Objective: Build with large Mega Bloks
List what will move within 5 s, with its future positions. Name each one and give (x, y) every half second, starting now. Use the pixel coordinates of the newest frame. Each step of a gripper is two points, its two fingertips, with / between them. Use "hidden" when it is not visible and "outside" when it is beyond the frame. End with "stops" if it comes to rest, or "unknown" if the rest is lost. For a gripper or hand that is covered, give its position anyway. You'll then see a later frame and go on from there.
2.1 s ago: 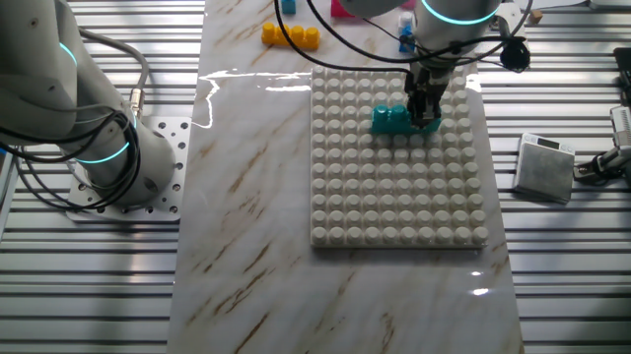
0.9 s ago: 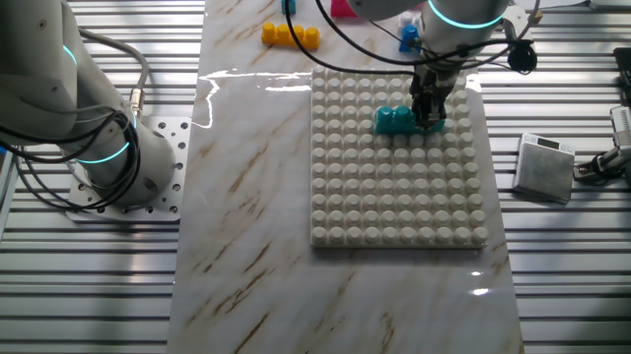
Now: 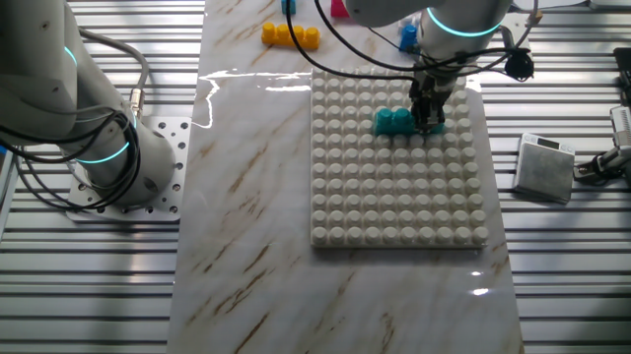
gripper: (416, 115)/(418, 127) (416, 115)/(418, 127) (416, 115)/(418, 127) (416, 111)/(419, 128) (414, 99)/(418, 117) (417, 109)/(418, 113) (418, 115)/(418, 115) (415, 114)/(415, 114) (403, 117)/(403, 117) stops

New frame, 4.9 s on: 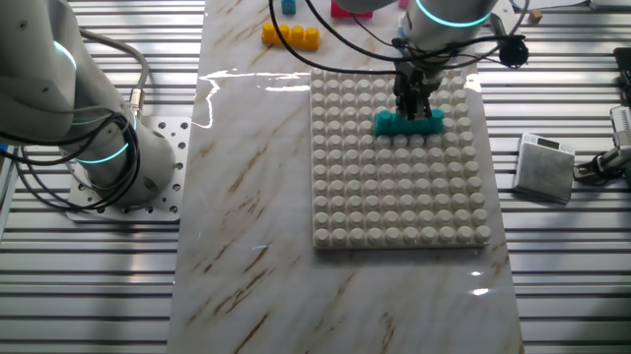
gripper: (401, 114)/(401, 114) (400, 113)/(400, 113) (402, 110)/(402, 110) (404, 114)/(404, 114) (402, 114)/(402, 114) (403, 110)/(403, 110) (412, 95)/(412, 95) (411, 96)/(411, 96) (412, 96)/(412, 96) (413, 96)/(413, 96) (421, 74)/(421, 74)

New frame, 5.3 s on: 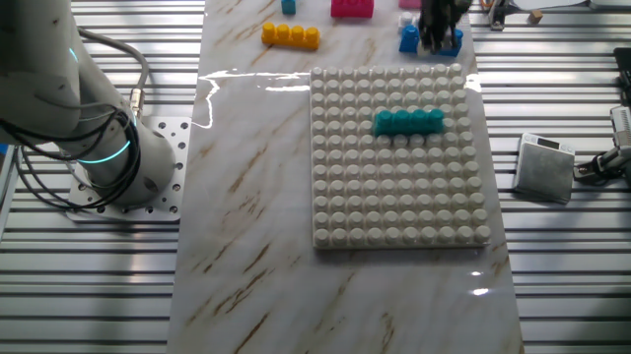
gripper: (421, 52)/(421, 52) (420, 38)/(420, 38) (419, 39)/(419, 39) (420, 39)/(420, 39) (426, 36)/(426, 36) (436, 30)/(436, 30) (437, 27)/(438, 32) (435, 24)/(438, 43) (434, 23)/(438, 54) (434, 27)/(438, 55) (431, 38)/(434, 53)

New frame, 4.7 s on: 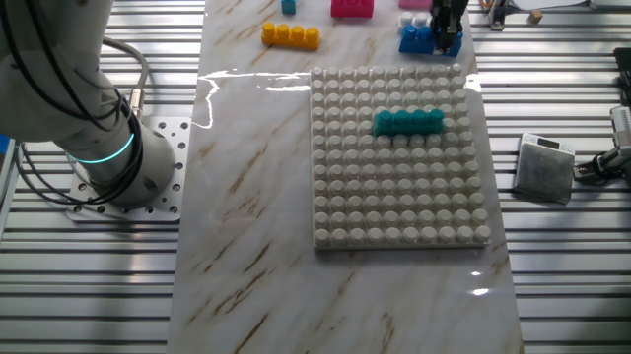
blue four-stud block: (431, 41) (431, 43) (429, 43) (422, 39) (415, 34) (413, 32) (414, 32) (417, 43) (420, 64) (420, 82) (419, 83)
gripper: (433, 31)/(437, 55) (432, 39)/(434, 53) (431, 38)/(433, 48) (424, 35)/(426, 46) (414, 30)/(417, 41) (414, 30)/(417, 41) (415, 29)/(418, 40) (417, 33)/(420, 44) (422, 65)/(425, 77) (421, 77)/(424, 89) (419, 76)/(423, 89)

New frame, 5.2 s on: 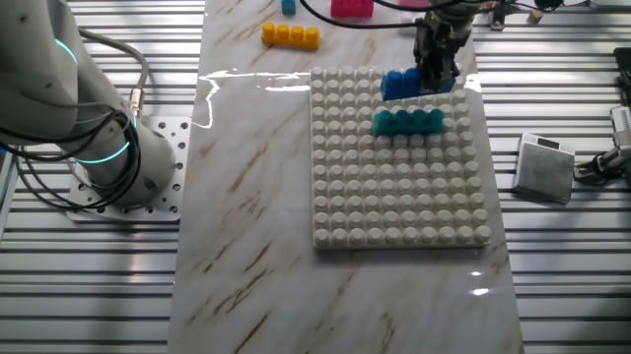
blue four-stud block: (418, 84) (418, 83) (416, 102) (413, 105) (413, 107) (413, 109) stops
gripper: (419, 76)/(423, 88) (420, 78)/(422, 91) (417, 96)/(419, 109) (414, 100)/(416, 112) (415, 102)/(417, 115) stops

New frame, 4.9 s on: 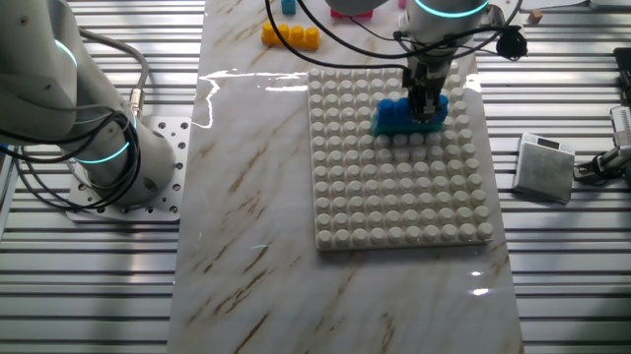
gripper: (414, 105)/(416, 117) (414, 106)/(416, 118) (414, 106)/(416, 118) (413, 100)/(417, 118) (412, 94)/(416, 112) (412, 92)/(416, 110) (422, 100)/(422, 103) (422, 103)/(422, 103) (421, 103)/(421, 103) (418, 103)/(418, 103) (412, 103)/(412, 103)

